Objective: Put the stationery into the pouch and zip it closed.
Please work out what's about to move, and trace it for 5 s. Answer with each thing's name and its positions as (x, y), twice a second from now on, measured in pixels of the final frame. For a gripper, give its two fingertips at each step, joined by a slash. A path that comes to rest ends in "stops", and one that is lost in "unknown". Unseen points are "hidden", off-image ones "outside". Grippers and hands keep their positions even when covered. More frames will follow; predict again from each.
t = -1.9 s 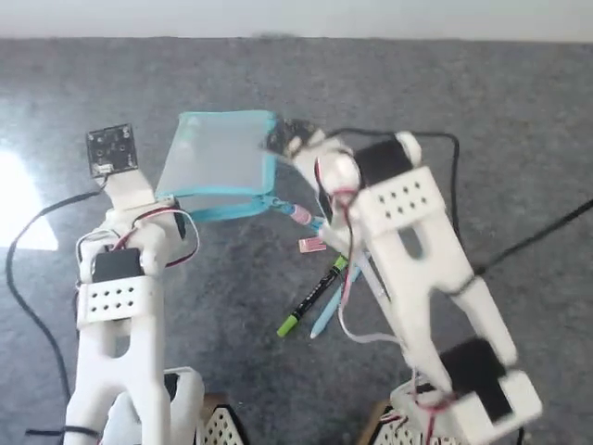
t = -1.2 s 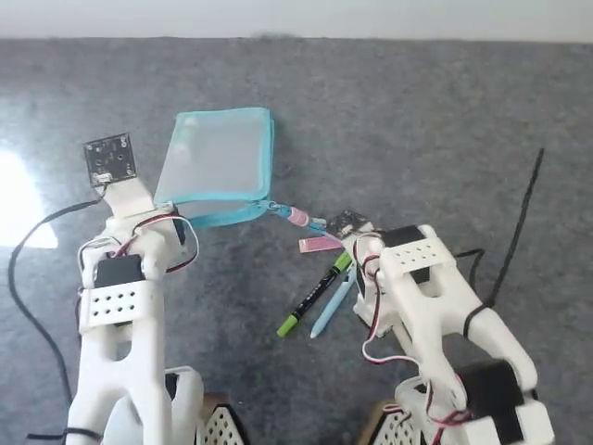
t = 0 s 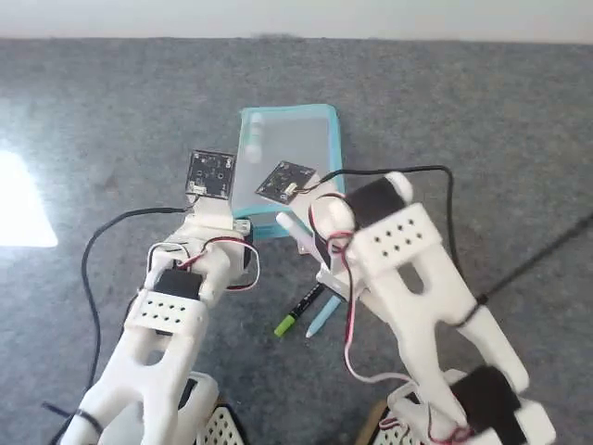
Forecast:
translucent pouch with blue trim: (287, 171) (286, 170) (283, 168) (274, 162) (268, 171) (259, 174) stops
pale pink pen: (320, 253) (309, 234) (295, 209) (263, 173) (234, 178) (224, 179) stops
light blue pen: (345, 289) (345, 289) (345, 289) (345, 289) (345, 289) (345, 289) (344, 289) (362, 285) (388, 282) (395, 286) (391, 287)
left gripper: (228, 218)/(235, 219) (228, 218)/(236, 219) (229, 219)/(236, 220) (228, 220)/(236, 221) (213, 219)/(221, 219) (194, 217)/(202, 217) stops
right gripper: (322, 264)/(332, 256) (311, 244)/(320, 236) (298, 221)/(309, 212) (282, 191)/(298, 180) (297, 226)/(316, 215) (323, 276)/(344, 269) (323, 287)/(350, 286) (348, 280)/(368, 280) (380, 272)/(392, 268) (387, 280)/(399, 274) (386, 292)/(399, 286)

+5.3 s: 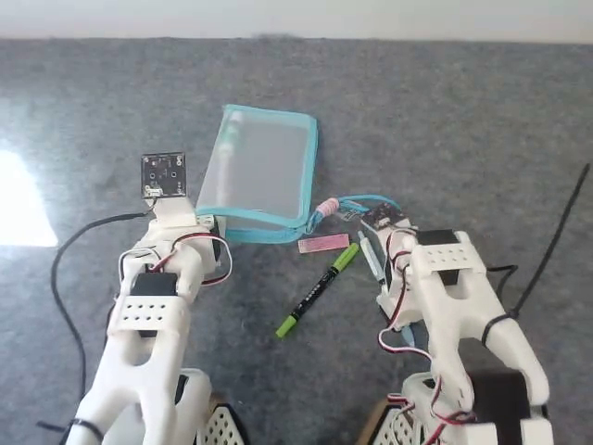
light blue pen: (386, 288) (362, 268) (328, 258) (290, 222) (269, 199) stops
green and black marker: (318, 290) (318, 290) (318, 290) (318, 290) (318, 290) (320, 289) (325, 288) (329, 286) (359, 273) (388, 259) (405, 250)
left gripper: (193, 217)/(200, 217) (203, 217)/(210, 217) stops
right gripper: (383, 294)/(394, 289) (367, 285)/(377, 277) (327, 267)/(336, 259) (290, 230)/(298, 221) (282, 198)/(297, 189) (291, 210)/(312, 203) (298, 243)/(323, 238) (304, 275)/(334, 273) (341, 259)/(364, 258) (377, 243)/(394, 243) (398, 237)/(411, 237)

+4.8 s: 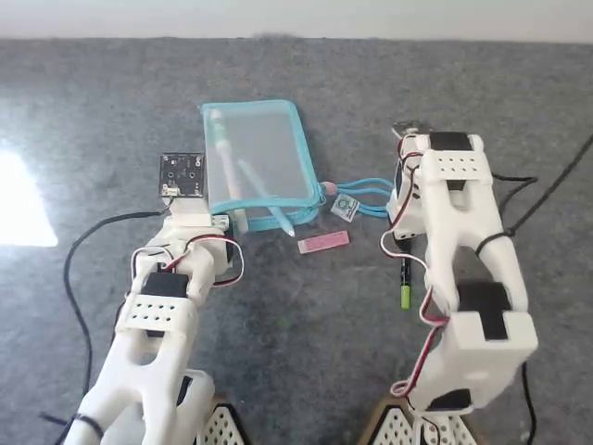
light blue pen: (267, 197) (267, 197) (267, 197) (267, 197) (268, 197) (267, 196) (258, 194) (256, 185) stops
green and black marker: (406, 250) (403, 249) (400, 247) (390, 250) (359, 242) (322, 224) (275, 189) (254, 163) (261, 153) (265, 146) (258, 145)
right gripper: (399, 234)/(412, 234) (397, 243)/(409, 243) (394, 252)/(406, 251) (390, 263)/(400, 258) (360, 252)/(368, 245) (322, 233)/(329, 225) (284, 206)/(295, 197) (282, 200)/(300, 188) (305, 230)/(324, 221) (313, 241)/(333, 240) (303, 230)/(325, 238)

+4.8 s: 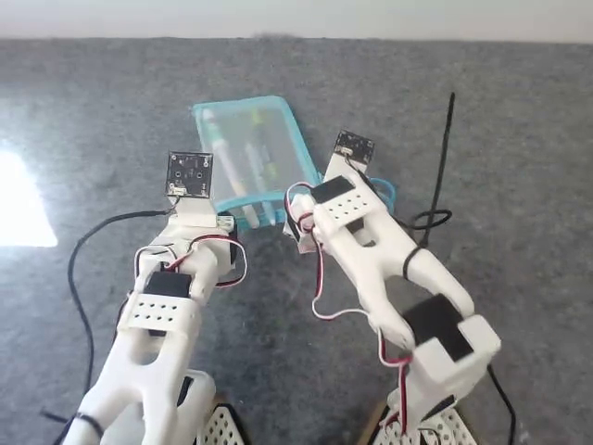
translucent pouch with blue trim: (258, 162) (242, 160) (248, 159) stops
green and black marker: (265, 146) (246, 143) (252, 142) (257, 143) (259, 143) (259, 143) (259, 143) (259, 143) (259, 143) (259, 143) (254, 143)
pink pencil lead case: (323, 243) (323, 243) (341, 240) hidden hidden hidden hidden hidden (320, 241) (294, 217) hidden
right gripper: (304, 231)/(326, 238) (302, 229)/(323, 238) (328, 238)/(349, 239) (345, 257)/(364, 248) (345, 263)/(363, 253) (339, 264)/(357, 254) (340, 266)/(356, 258) (336, 264)/(348, 256) (322, 260)/(335, 250) (296, 232)/(308, 222) (281, 210)/(294, 201)

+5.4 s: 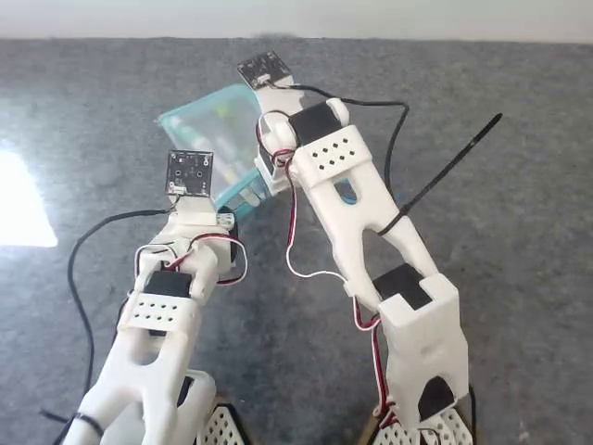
translucent pouch with blue trim: (234, 151) (247, 158) (248, 159) (248, 159) (247, 157) (245, 154) (242, 151) (242, 159) (245, 169) (247, 174) (246, 175)
pale pink pen: (223, 173) (232, 182) (232, 182) (232, 182) (232, 177) (232, 164) (232, 152) (230, 161) (231, 167) (233, 164) hidden
light blue pen: (234, 171) (243, 182) (243, 182) (243, 182) (243, 182) hidden hidden hidden hidden hidden hidden
green and black marker: (233, 142) (246, 144) (246, 144) (246, 144) (246, 144) hidden hidden hidden hidden (259, 164) hidden
pink pencil lead case: (261, 174) (263, 192) (263, 192) (263, 192) (262, 187) (259, 173) (257, 160) (254, 168) (257, 185) (260, 192) (258, 188)
left gripper: (212, 215)/(220, 215) (214, 217)/(221, 217) (214, 217)/(221, 217) (214, 217)/(221, 217) (207, 207)/(215, 206) (191, 181)/(199, 179) (174, 155)/(183, 153) (173, 164)/(181, 161) (185, 188)/(193, 187) (190, 194)/(198, 194) (185, 184)/(194, 184)
right gripper: (270, 180)/(284, 172) (283, 187)/(300, 178) (347, 212)/(366, 205) (371, 239)/(390, 235) (389, 244)/(405, 242) (389, 244)/(403, 242) (389, 243)/(401, 241) (389, 243)/(400, 241) (375, 230)/(390, 226) (337, 216)/(356, 208) (300, 209)/(320, 200)

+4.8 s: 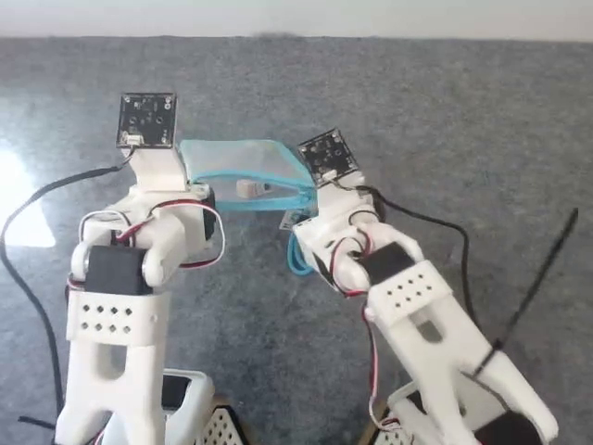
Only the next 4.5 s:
translucent pouch with blue trim: (246, 175) (246, 175) (246, 174) (246, 175) (260, 175) (288, 177) (324, 182) (372, 195) (282, 171) (233, 166)
pale pink pen: hidden hidden hidden hidden (253, 163) (279, 162) (323, 161) (373, 183) (283, 153) (229, 146)
green and black marker: hidden hidden hidden hidden (277, 163) (299, 166) (335, 170) (385, 188) (291, 168) (246, 158)
pink pencil lead case: (258, 188) (258, 187) (258, 185) (258, 187) (280, 185) hidden hidden hidden (282, 162) (232, 160)
left gripper: (185, 184)/(194, 184) (185, 184)/(194, 184) (185, 183)/(193, 183) (186, 185)/(194, 185) (210, 201)/(218, 202) (235, 207)/(243, 209) (257, 204)/(264, 207) (279, 206)/(286, 209) (205, 192)/(212, 192) (167, 195)/(174, 194)
right gripper: (301, 213)/(321, 203) (297, 202)/(319, 196) (313, 197)/(324, 193) (334, 201)/(342, 197) (335, 215)/(344, 210) (318, 230)/(327, 223) (293, 244)/(301, 235) (260, 270)/(268, 260) (304, 281)/(310, 273) (335, 280)/(342, 272)

